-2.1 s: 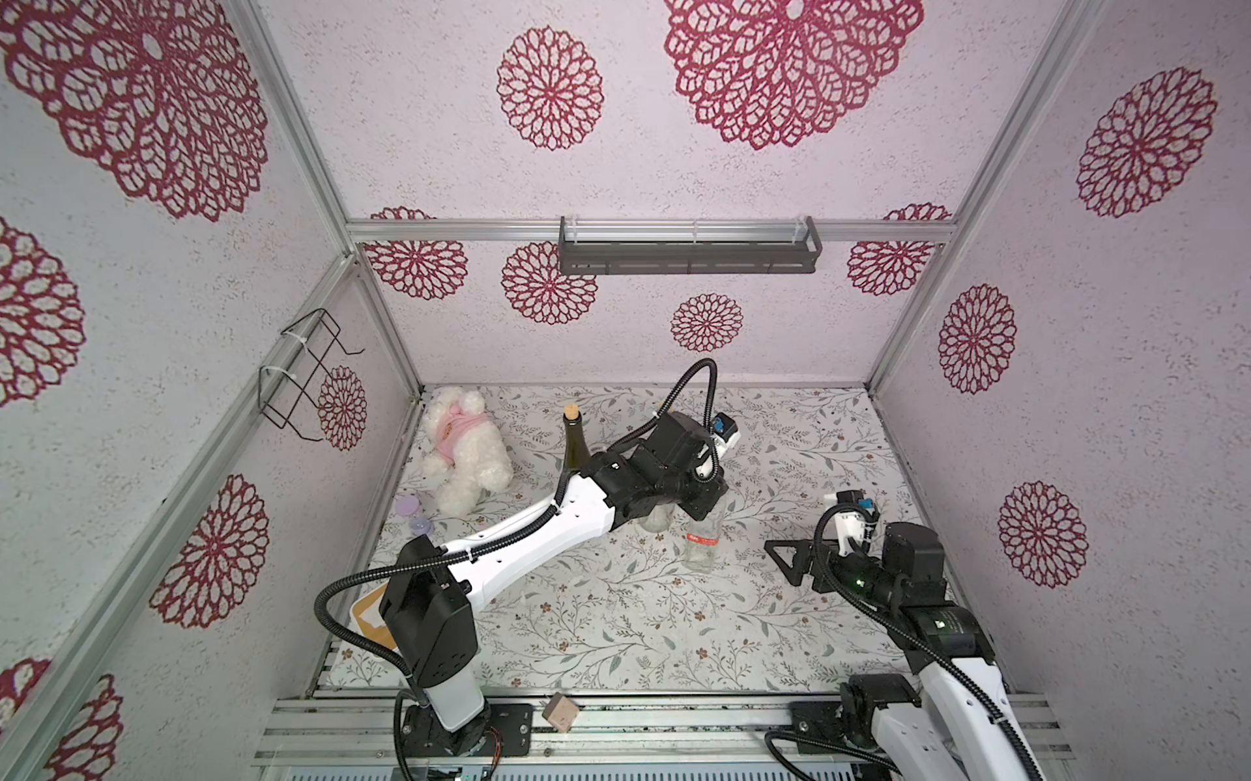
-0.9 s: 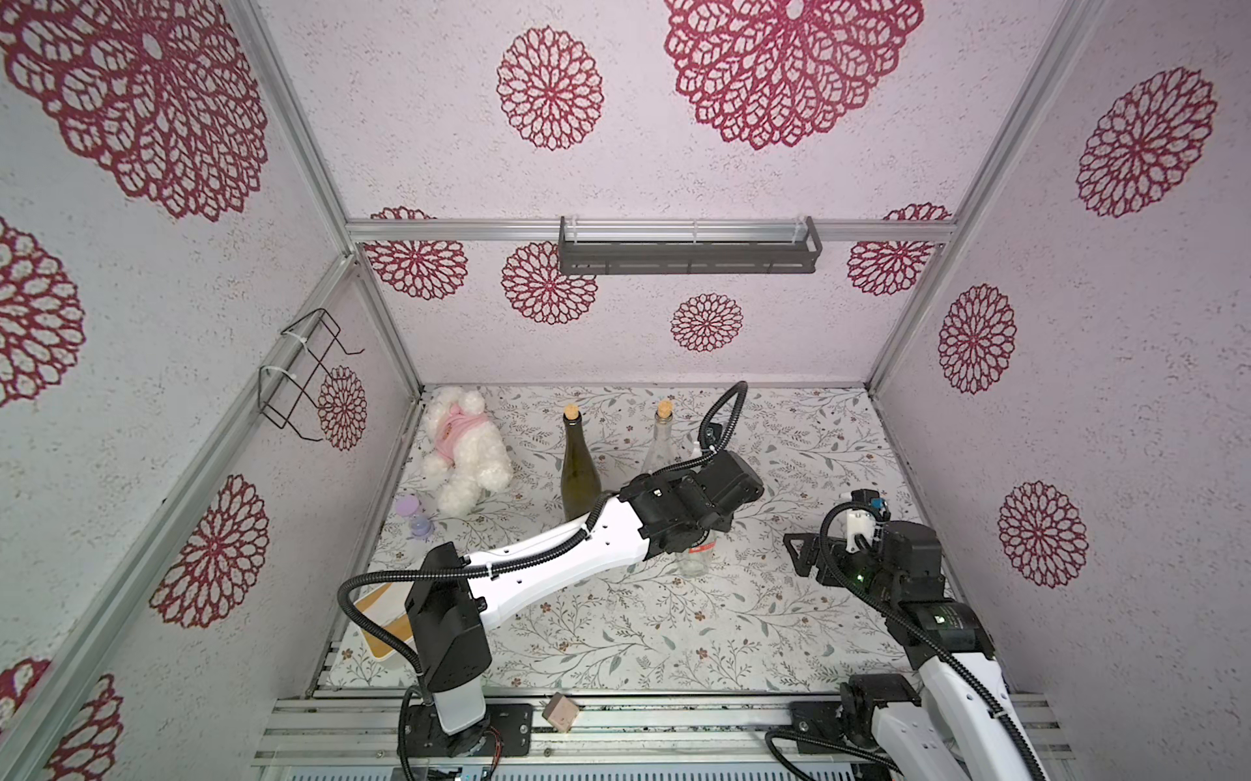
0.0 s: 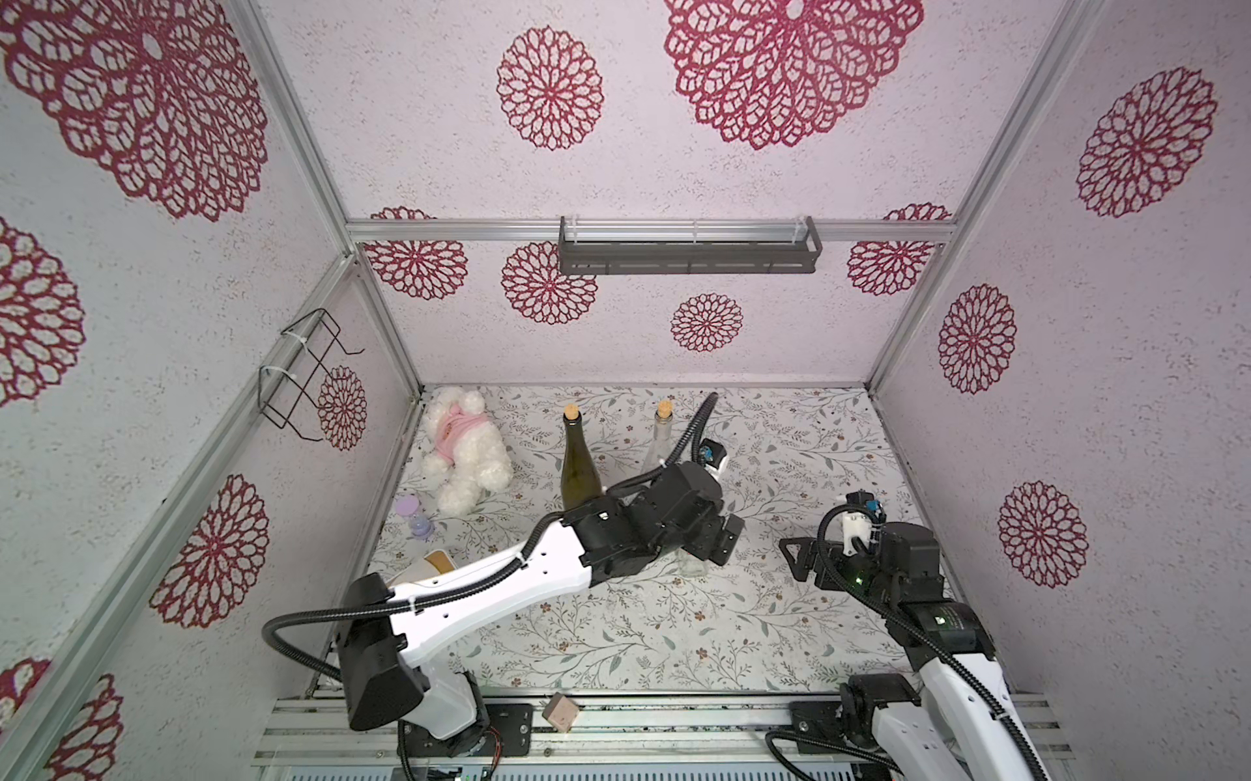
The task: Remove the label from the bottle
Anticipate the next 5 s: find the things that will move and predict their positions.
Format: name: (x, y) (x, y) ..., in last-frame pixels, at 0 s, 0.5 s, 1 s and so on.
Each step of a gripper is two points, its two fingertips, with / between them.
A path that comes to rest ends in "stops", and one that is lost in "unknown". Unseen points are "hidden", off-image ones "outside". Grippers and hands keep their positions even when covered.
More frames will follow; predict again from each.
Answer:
robot's left gripper: (684, 495)/(737, 523) (671, 484)/(708, 519) (693, 482)/(725, 518) (704, 480)/(731, 509) (710, 489)/(725, 504) (697, 482)/(711, 491) (677, 482)/(694, 484) (682, 490)/(700, 492) stops
robot's right gripper: (781, 544)/(822, 549) (780, 545)/(822, 551) (780, 546)/(820, 551) (780, 546)/(820, 552) (780, 545)/(820, 550) (774, 541)/(812, 545) (739, 555)/(771, 544) (714, 564)/(743, 545) (696, 575)/(723, 554) (693, 569)/(716, 553) (693, 565)/(710, 555)

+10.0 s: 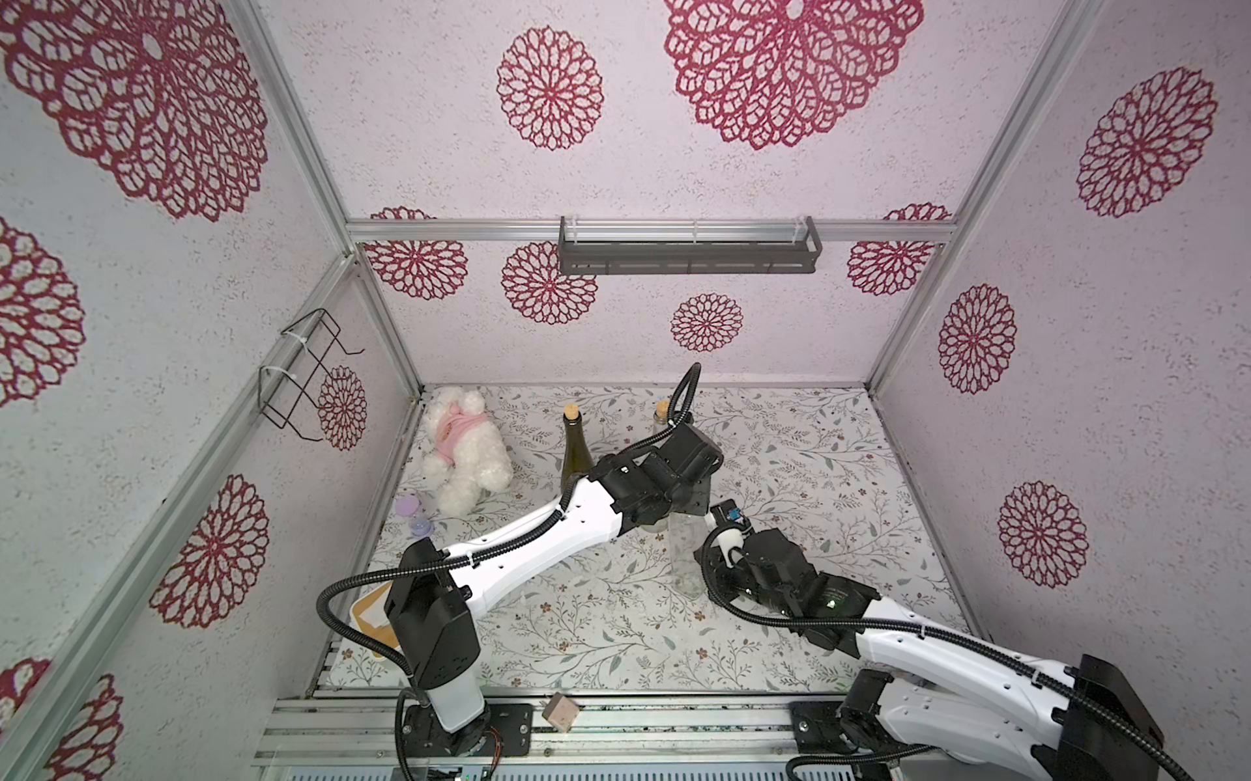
robot's right gripper: (696, 554)/(698, 553) (701, 554)/(702, 553) (710, 552)/(712, 551) (696, 560)/(711, 552) (692, 559)/(702, 553) (697, 555)/(699, 554) (711, 554)/(713, 553) (716, 551)/(718, 551) (722, 553)/(724, 552) stops

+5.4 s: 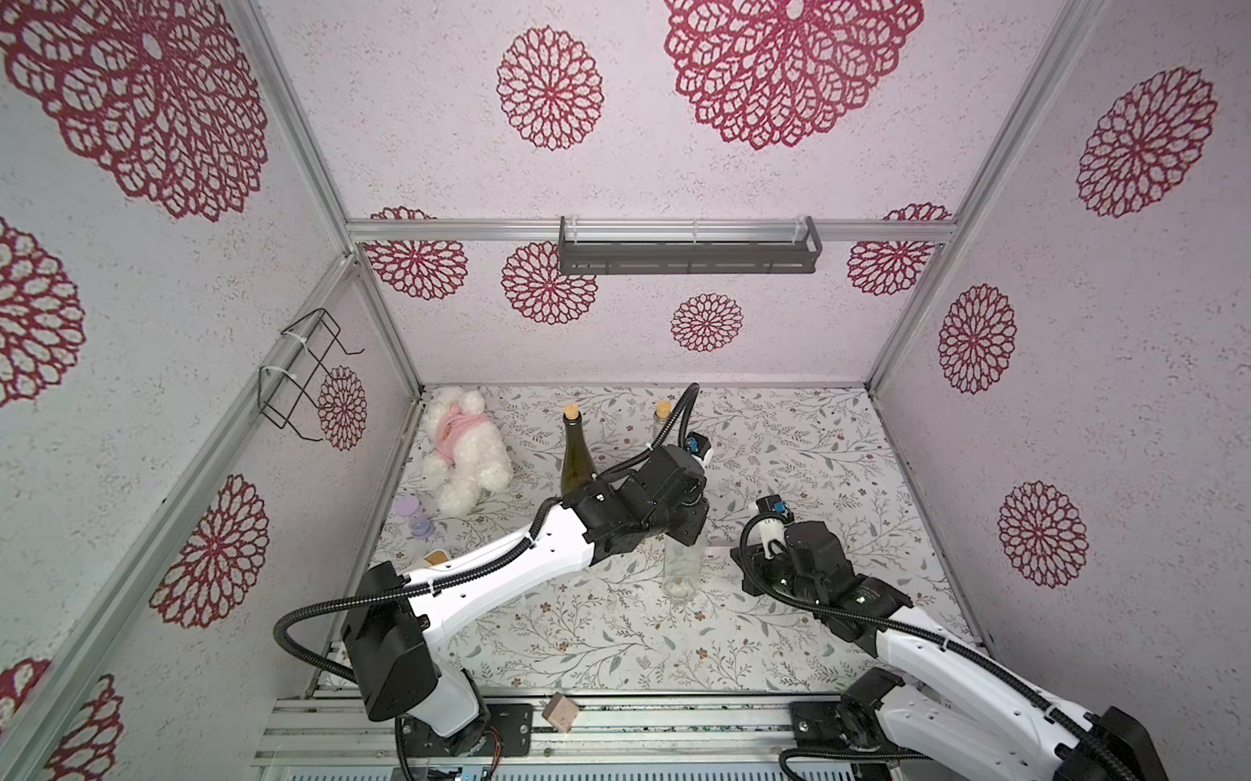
clear bottle with black cap: (684, 556) (687, 559) (690, 561) (692, 562) (692, 562) (692, 562) (694, 558) (725, 496) (727, 467) stops
robot's left gripper: (688, 501)/(705, 510) (695, 506)/(711, 516) (699, 510)/(714, 520) (702, 512)/(718, 522) (702, 512)/(718, 522) (702, 512)/(718, 522) (705, 505)/(720, 516) (731, 441)/(748, 451) (738, 415)/(754, 424) stops
robot's right gripper: (732, 553)/(734, 552) (732, 554)/(733, 553) (731, 548)/(733, 547) (728, 542)/(730, 542) (731, 541)/(733, 541) (733, 541)/(735, 541) (753, 544)/(755, 544) (781, 555)/(783, 556) (789, 562)/(792, 563) (793, 567)/(795, 567) (792, 573)/(794, 573)

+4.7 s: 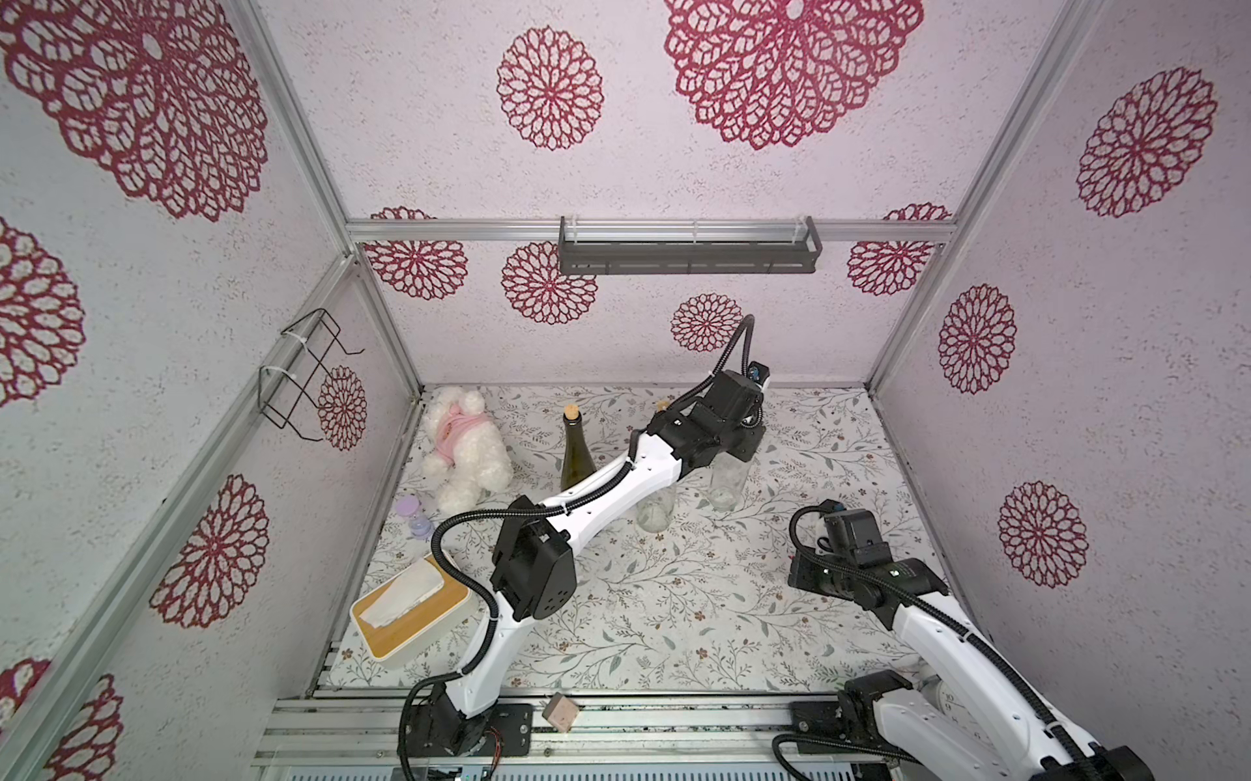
robot's left gripper: (740, 419)/(755, 427) (739, 420)/(756, 429) (735, 411)/(766, 426) (749, 386)/(799, 415) (723, 388)/(779, 419) (719, 394)/(774, 426) stops
robot's right gripper: (793, 568)/(795, 569) (792, 572)/(794, 572) (790, 575)/(792, 575) (785, 575)/(788, 576) (779, 577)/(781, 578) (775, 575)/(777, 575) (766, 572)/(777, 575) (762, 572)/(777, 575) (758, 563)/(777, 567) (762, 553)/(782, 557) (756, 552)/(776, 556)

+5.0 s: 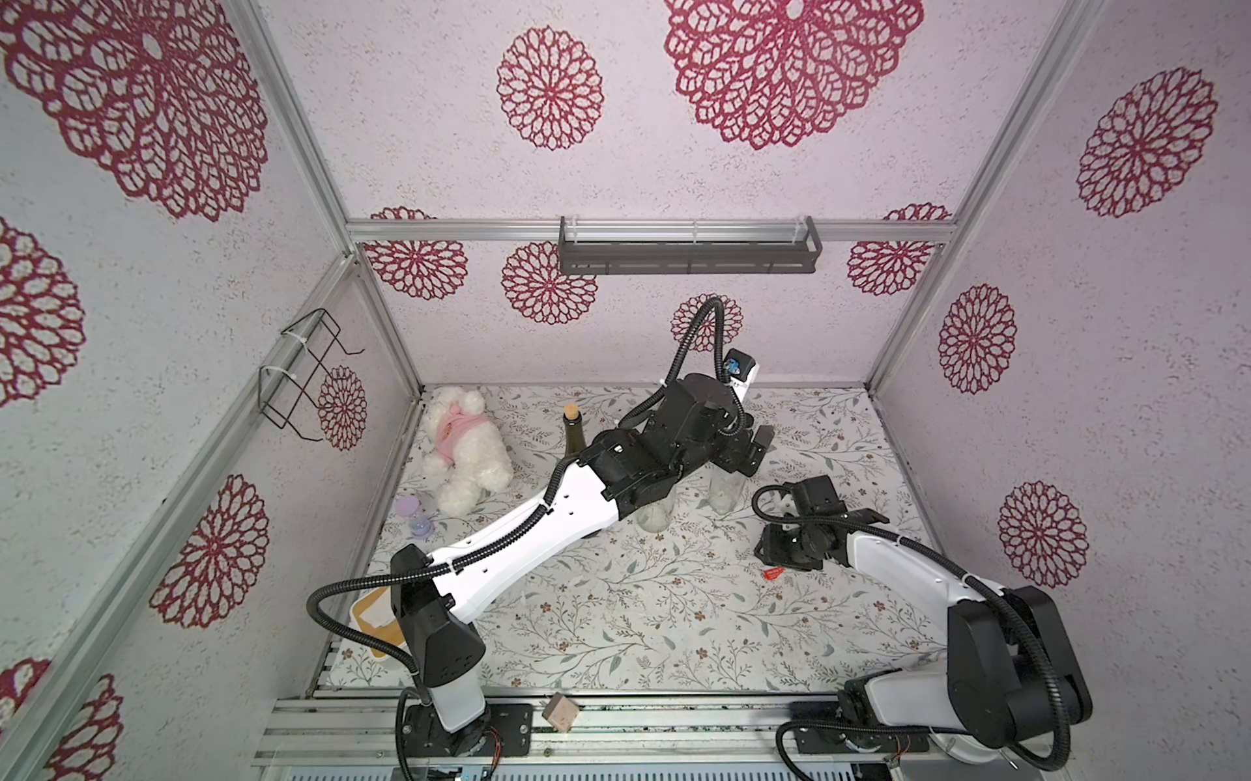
clear bottle with cork: (657, 478) (657, 478) (657, 478) (657, 478) (657, 478) (657, 478) (657, 478) (657, 479) (658, 485) (659, 496) (652, 508)
robot's left gripper: (714, 399)/(768, 429) (694, 398)/(750, 426) (667, 397)/(725, 423) (618, 382)/(674, 400) (629, 400)/(681, 420) (635, 412)/(678, 427) (642, 413)/(674, 424) (650, 414)/(674, 422) (660, 419)/(675, 425) (672, 434)/(686, 443) (656, 441)/(673, 447)
robot's right gripper: (756, 552)/(776, 556) (757, 559)/(777, 563) (768, 562)/(789, 568) (777, 535)/(802, 541) (775, 527)/(817, 537) (773, 535)/(814, 545) (771, 530)/(810, 538) stops

